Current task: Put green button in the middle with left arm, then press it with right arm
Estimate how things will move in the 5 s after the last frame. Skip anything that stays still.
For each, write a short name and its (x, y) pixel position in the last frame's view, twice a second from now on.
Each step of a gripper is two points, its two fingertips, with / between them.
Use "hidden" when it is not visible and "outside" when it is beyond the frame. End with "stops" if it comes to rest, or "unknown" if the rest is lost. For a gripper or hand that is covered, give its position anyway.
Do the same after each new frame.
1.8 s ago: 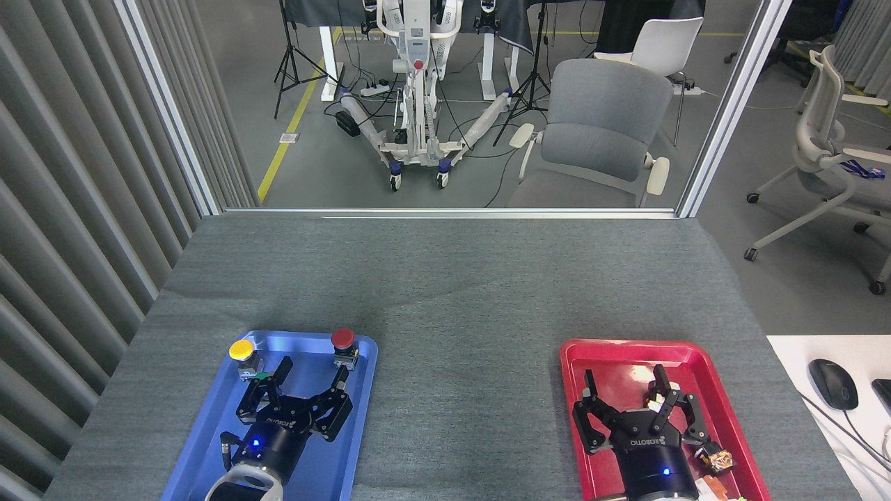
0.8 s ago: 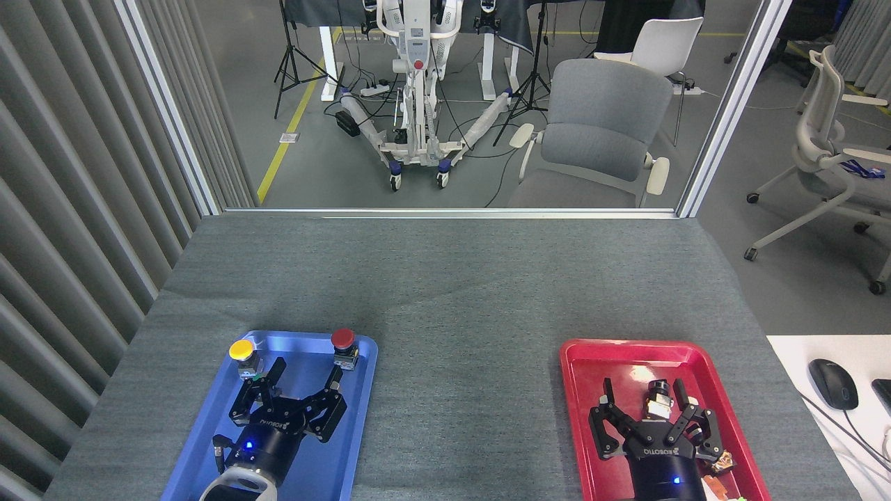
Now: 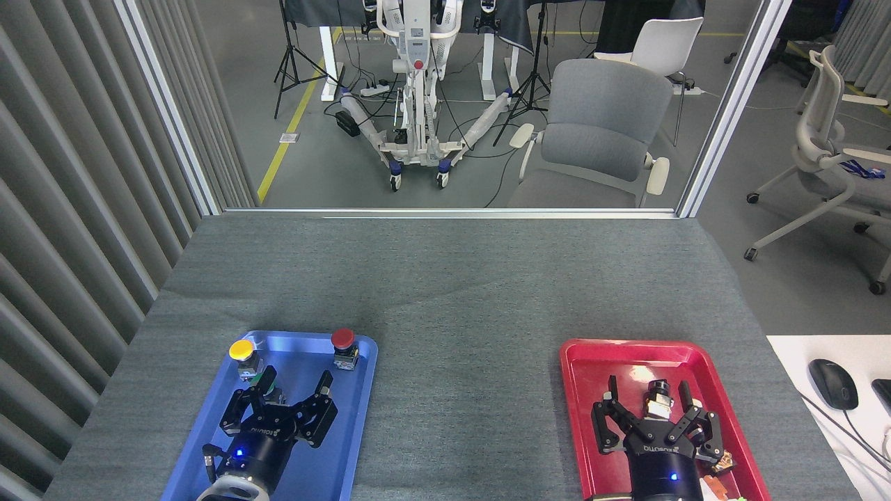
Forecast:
green push button: (266, 394) (266, 394) (266, 394) (266, 394) (266, 393) (266, 391) (265, 391) (273, 390) (286, 390) (338, 393) (407, 392)
robot's left gripper: (274, 364)/(325, 368) (268, 372)/(319, 374) (254, 406)/(306, 403) (253, 394)/(304, 389) (223, 390)/(275, 382) (224, 390)/(275, 381) (250, 380)/(279, 375) (273, 378)/(276, 377) (294, 372)/(295, 372) (350, 374)/(351, 375) (433, 377)/(433, 377)
robot's right gripper: (681, 384)/(616, 380) (679, 379)/(614, 374) (673, 380)/(608, 373) (673, 376)/(609, 368) (671, 376)/(607, 369) (668, 374)/(604, 366) (675, 375)/(610, 364) (669, 373)/(604, 364) (669, 373)/(604, 364) (665, 373)/(601, 365) (659, 374)/(596, 365)

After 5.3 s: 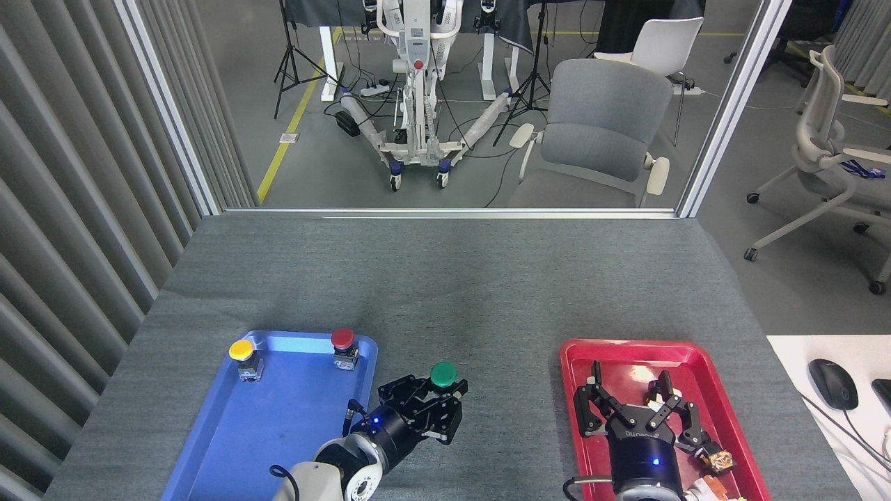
green push button: (443, 387) (461, 398) (467, 427) (454, 424) (459, 431) (459, 431) (459, 431) (459, 431) (459, 431) (459, 431) hidden
robot's left gripper: (456, 373)/(456, 373) (467, 396)/(467, 396) (466, 409)/(478, 414) (429, 399)/(473, 409) (425, 405)/(470, 417) (335, 398)/(382, 411) (205, 384)/(259, 380) (199, 374)/(254, 370) (200, 371)/(254, 367) (206, 367)/(259, 363) (206, 367)/(260, 362)
robot's right gripper: (662, 374)/(599, 365) (658, 375)/(595, 370) (664, 370)/(602, 370) (662, 372)/(600, 372) (648, 368)/(587, 369) (654, 365)/(593, 365) (653, 363)/(593, 364) (553, 342)/(544, 343) (473, 362)/(473, 362) (446, 379)/(446, 379) (437, 406)/(437, 406)

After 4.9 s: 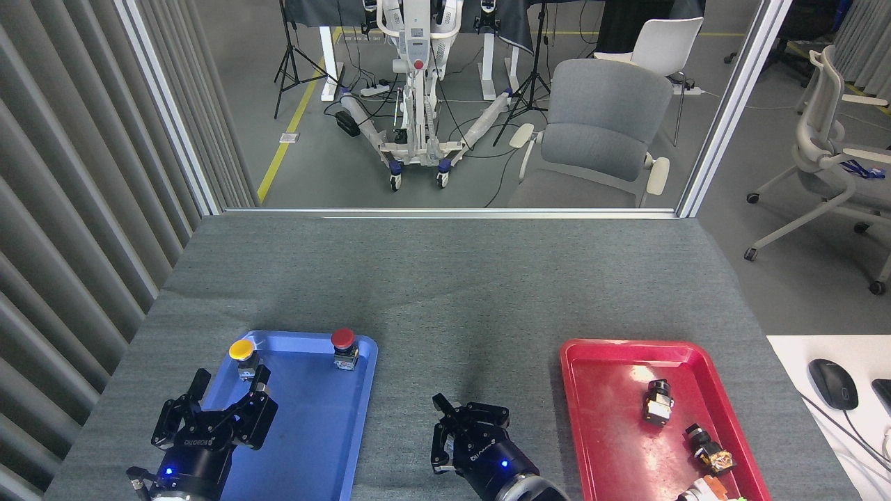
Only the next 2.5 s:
robot's right gripper: (438, 401)/(438, 401) (438, 410)/(438, 410) (442, 420)/(442, 420) (443, 381)/(443, 381) (542, 346)/(484, 355) (565, 356)/(506, 361)

